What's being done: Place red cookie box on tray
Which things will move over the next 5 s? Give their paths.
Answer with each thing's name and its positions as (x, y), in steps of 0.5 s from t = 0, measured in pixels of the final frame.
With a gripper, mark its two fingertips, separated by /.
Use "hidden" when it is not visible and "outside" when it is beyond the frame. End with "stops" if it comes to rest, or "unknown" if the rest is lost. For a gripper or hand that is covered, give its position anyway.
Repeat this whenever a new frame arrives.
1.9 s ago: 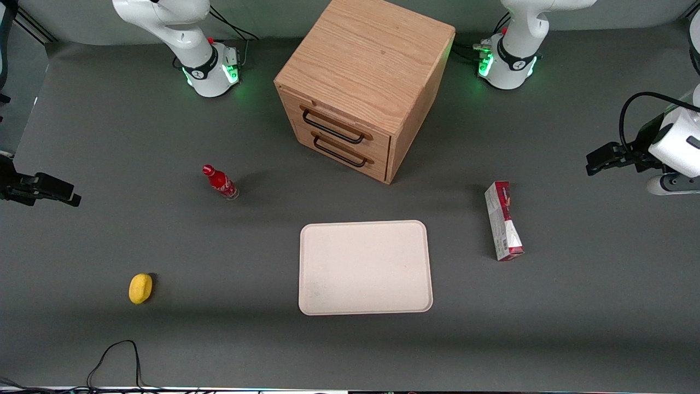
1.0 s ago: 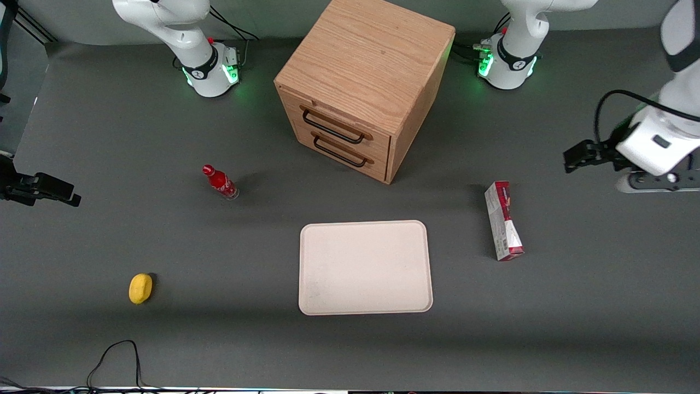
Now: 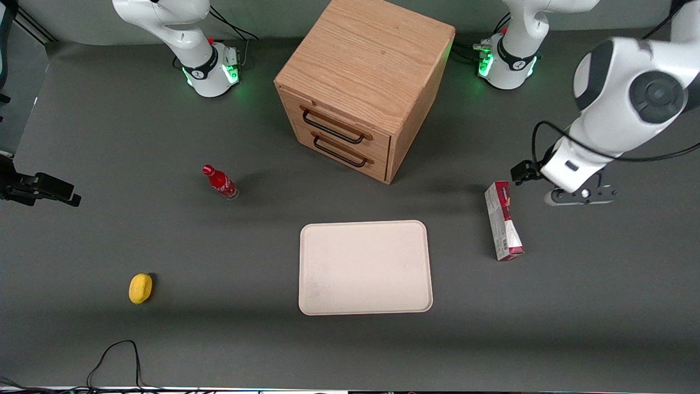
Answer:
red and white cookie box: (503, 221) (503, 221) (503, 221) (504, 221) (506, 221) (524, 211) (569, 187) (570, 187) (506, 211) (442, 216) (419, 230)
gripper: (518, 181)/(556, 179) (498, 201)/(530, 199) (491, 214)/(522, 212) (494, 219)/(517, 217) (506, 220)/(507, 220) (523, 213)/(523, 213) (580, 182)/(581, 182) (582, 181)/(583, 181) (497, 218)/(498, 218) (438, 214)/(439, 214) (418, 228)/(419, 228)

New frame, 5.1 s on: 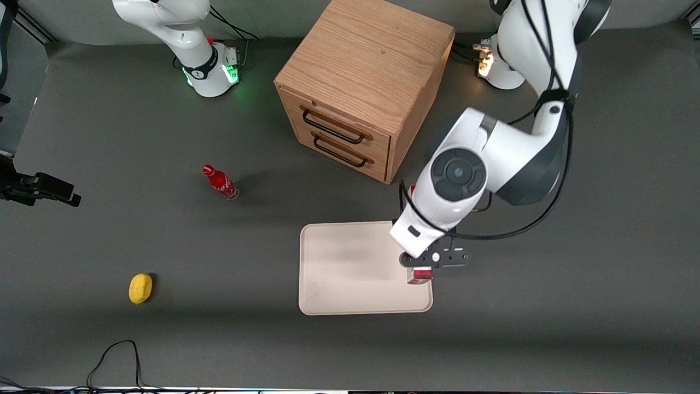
red and white cookie box: (417, 234) (413, 253) (414, 256) stops
gripper: (417, 234)/(418, 234) (412, 253)/(412, 253) (414, 257)/(414, 257) (412, 260)/(415, 260) (402, 260)/(430, 258) (425, 214)/(465, 210) (490, 167)/(539, 166) (561, 165)/(610, 167) (579, 167)/(627, 167) (591, 176)/(638, 174) (591, 184)/(637, 182)

